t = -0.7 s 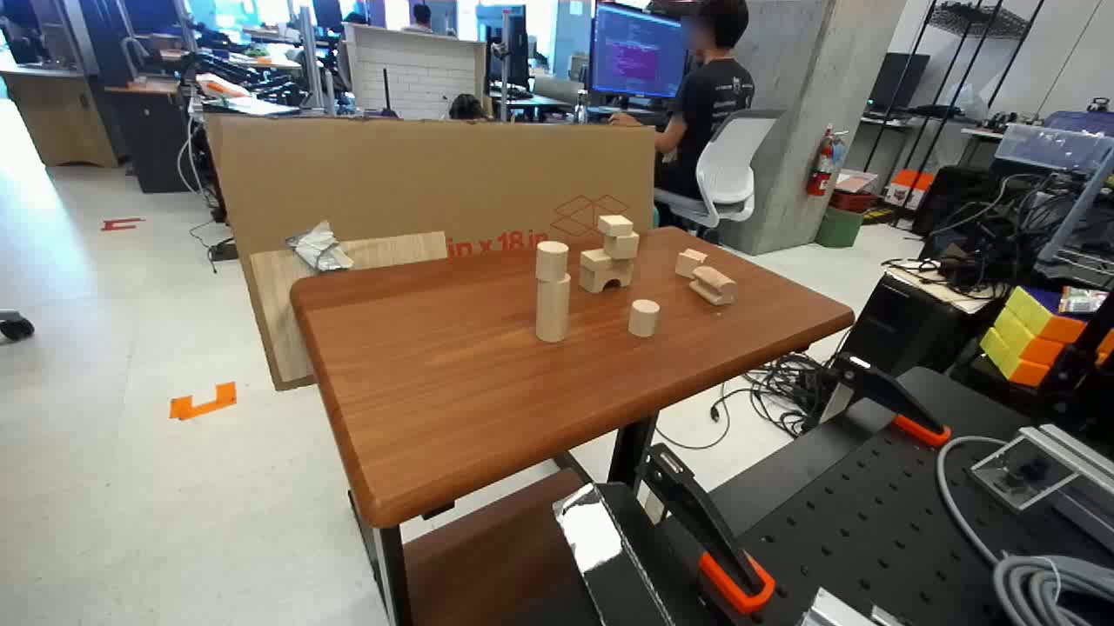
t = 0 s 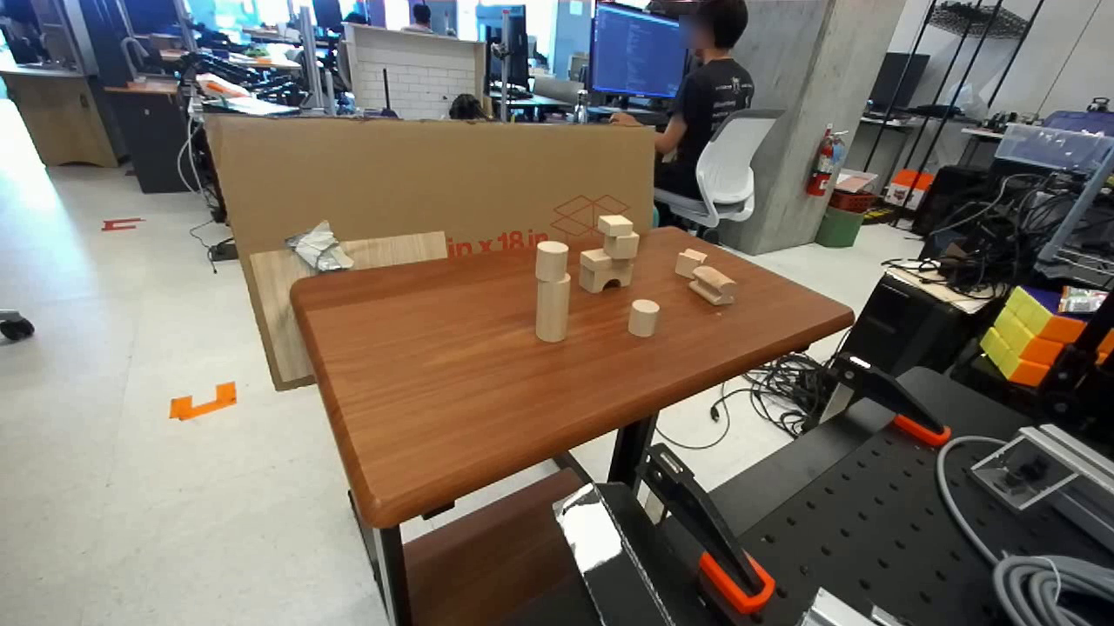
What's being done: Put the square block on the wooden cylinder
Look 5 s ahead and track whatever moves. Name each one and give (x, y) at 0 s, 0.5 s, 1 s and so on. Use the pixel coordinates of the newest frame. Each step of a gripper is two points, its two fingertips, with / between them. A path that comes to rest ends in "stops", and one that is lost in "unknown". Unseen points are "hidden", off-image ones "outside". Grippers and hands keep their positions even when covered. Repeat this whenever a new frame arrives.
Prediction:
gripper: outside (977, 51)/(920, 61) (813, 116)/(748, 117) (735, 138)/(670, 140) (680, 157)/(613, 161) (661, 179)/(597, 185) (655, 202)/(592, 210) (652, 212)/(590, 221) (647, 221)/(585, 231) (625, 229)/(592, 234) (619, 214)/(593, 217)

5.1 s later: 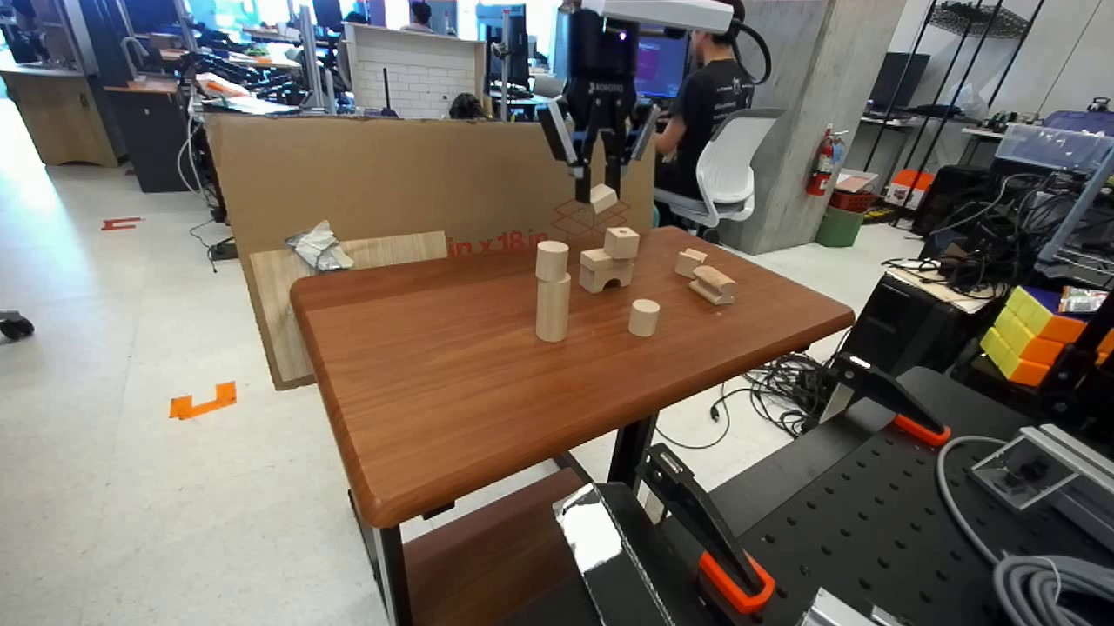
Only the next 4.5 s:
square wooden block: (602, 198) (618, 174) (608, 184) (590, 195) (577, 206) (565, 219) (555, 229) stops
gripper: (612, 200)/(586, 202) (622, 167)/(595, 166) (618, 191)/(591, 190) (596, 195)/(567, 193) (588, 220)/(560, 220) (573, 226)/(544, 225) (561, 234)/(532, 234) (561, 232)/(532, 232) (569, 237)/(532, 239) (587, 208)/(517, 211)

